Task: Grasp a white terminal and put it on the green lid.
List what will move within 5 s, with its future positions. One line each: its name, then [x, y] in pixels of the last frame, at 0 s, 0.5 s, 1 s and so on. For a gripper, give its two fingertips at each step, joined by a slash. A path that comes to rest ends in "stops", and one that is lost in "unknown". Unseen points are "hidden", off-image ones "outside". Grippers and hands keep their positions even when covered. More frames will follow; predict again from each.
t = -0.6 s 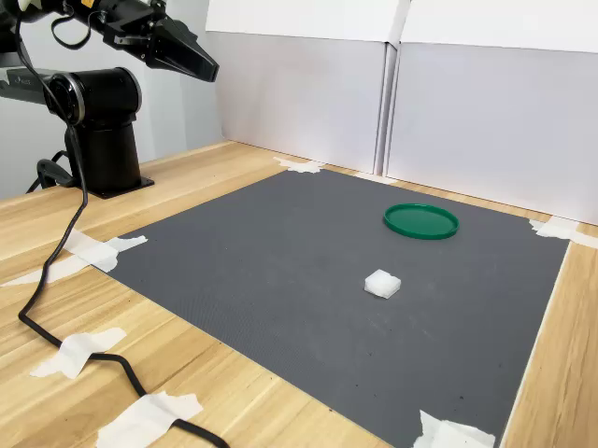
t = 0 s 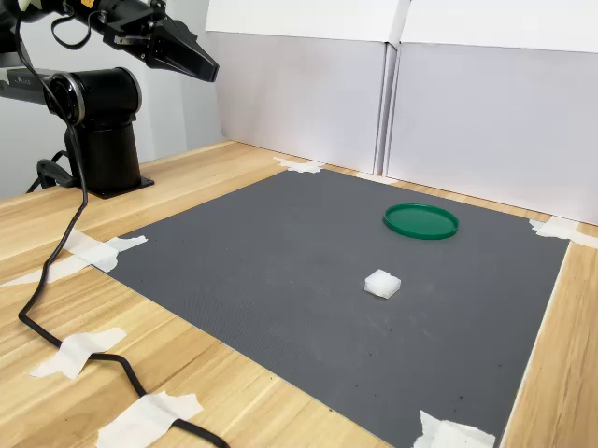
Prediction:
black robot gripper: [214, 75]/[216, 73] [224, 68]/[226, 67] [233, 62]/[236, 60] [249, 69]/[252, 67] [288, 72]/[290, 70] [345, 99]/[344, 96] [387, 149]/[379, 134] [403, 197]/[388, 171] [394, 243]/[379, 212] [386, 289]/[371, 253] [384, 306]/[369, 268]

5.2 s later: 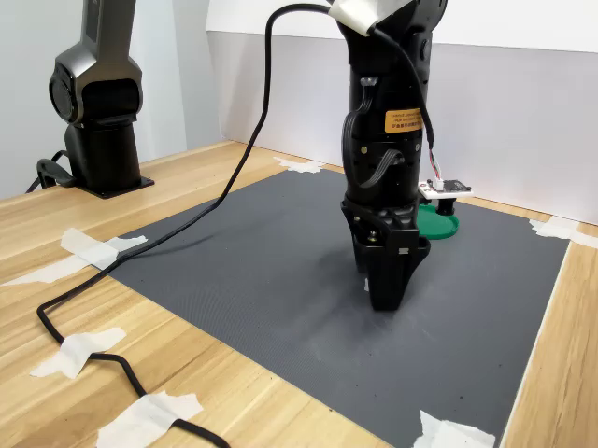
white terminal block: [382, 284] [382, 284] [407, 207] [423, 162] [420, 178] [415, 199] [414, 208] [413, 217] stops
black robot gripper: [385, 309]/[370, 271] [385, 301]/[376, 282] [415, 219]/[398, 207] [434, 172]/[412, 164] [431, 186]/[409, 178] [421, 177]/[403, 170] [415, 135]/[400, 133] [408, 93]/[397, 95] [306, 79]/[303, 78] [220, 74]/[223, 71] [197, 106]/[201, 103]

